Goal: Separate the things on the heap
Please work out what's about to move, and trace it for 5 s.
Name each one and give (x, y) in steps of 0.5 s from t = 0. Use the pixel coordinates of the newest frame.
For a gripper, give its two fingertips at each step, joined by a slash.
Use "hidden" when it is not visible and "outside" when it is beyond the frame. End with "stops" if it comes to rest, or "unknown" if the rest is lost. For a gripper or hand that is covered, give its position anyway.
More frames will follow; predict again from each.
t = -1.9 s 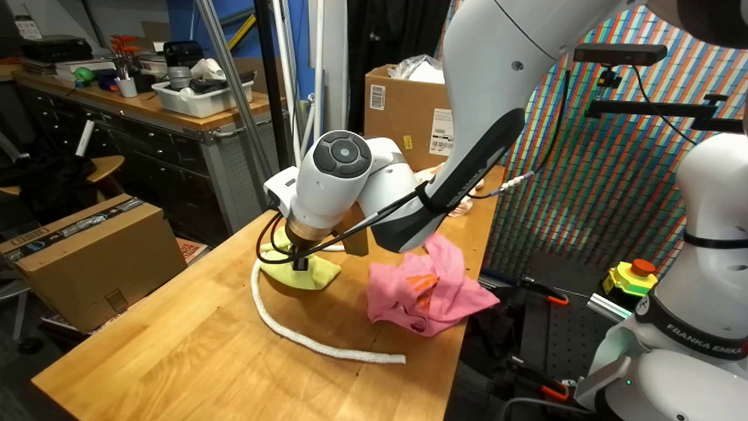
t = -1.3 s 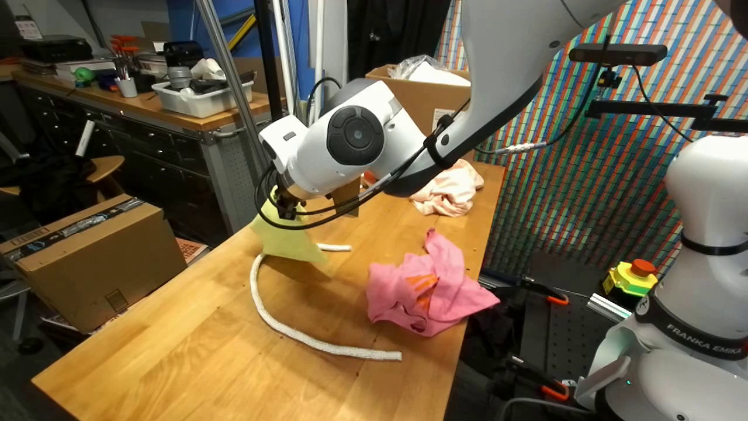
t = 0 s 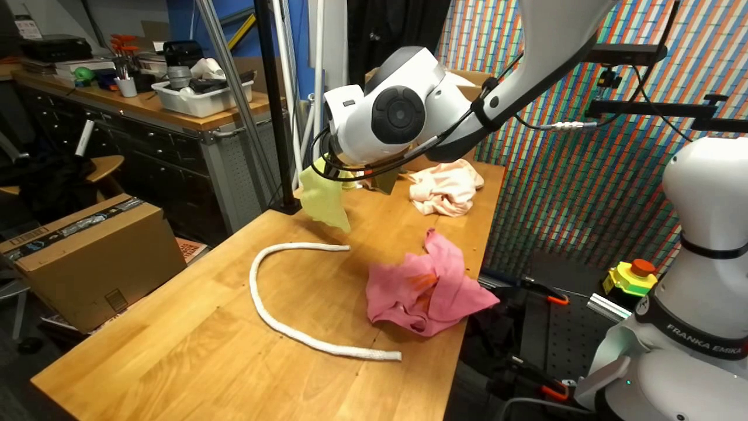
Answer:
yellow cloth: (325, 193) (332, 216) (334, 223) stops
gripper: (330, 156)/(329, 157) (343, 169)/(338, 179) (352, 177)/(340, 204) (331, 199)/(324, 234) (315, 228)/(317, 264) (322, 215)/(325, 245) (323, 204)/(326, 230) (313, 206)/(316, 230) (305, 210)/(310, 233) (298, 217)/(305, 239) (296, 224)/(301, 245)

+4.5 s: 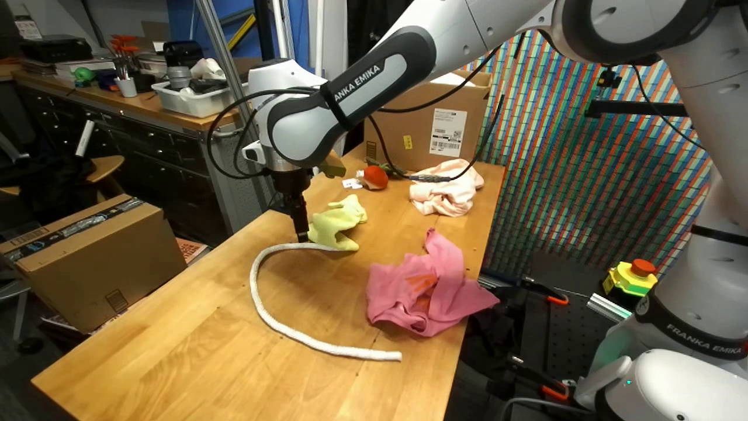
white rope: (307, 304) (307, 304) (307, 304) (307, 304) (307, 304) (307, 304) (307, 304) (307, 303) (304, 305) (297, 312) (286, 320)
gripper: (298, 217)/(304, 239) (296, 224)/(301, 245) (297, 231)/(302, 252) (298, 234)/(303, 255) (302, 238)/(307, 259) (303, 236)/(307, 256) (302, 237)/(306, 254) (303, 240)/(304, 245) (301, 244)/(302, 246) (292, 255)/(292, 258) (282, 268)/(281, 271)

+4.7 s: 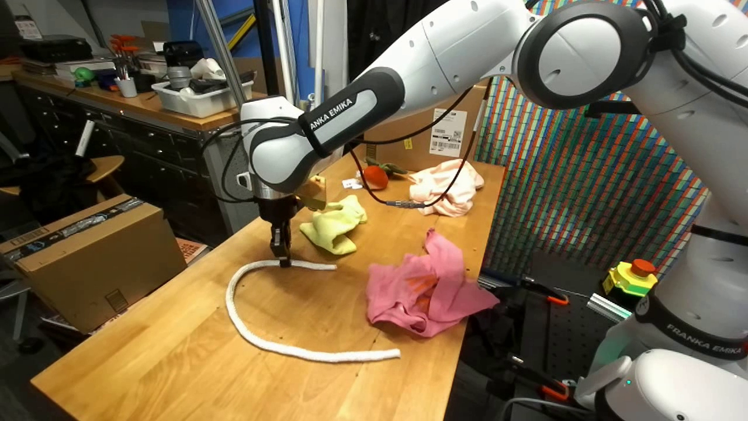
white rope: (292, 316) (281, 325) (270, 333) (256, 344) (241, 355) (227, 356) (214, 353) (212, 347) stops
gripper: (287, 261)/(287, 264) (276, 276)/(275, 279) (257, 294)/(255, 297) (242, 310)/(240, 313) (225, 325)/(222, 328) (209, 328)/(206, 331) (199, 313)/(194, 316) (201, 301)/(196, 304) (215, 295)/(191, 308) (252, 267)/(217, 300) (284, 206)/(258, 242)

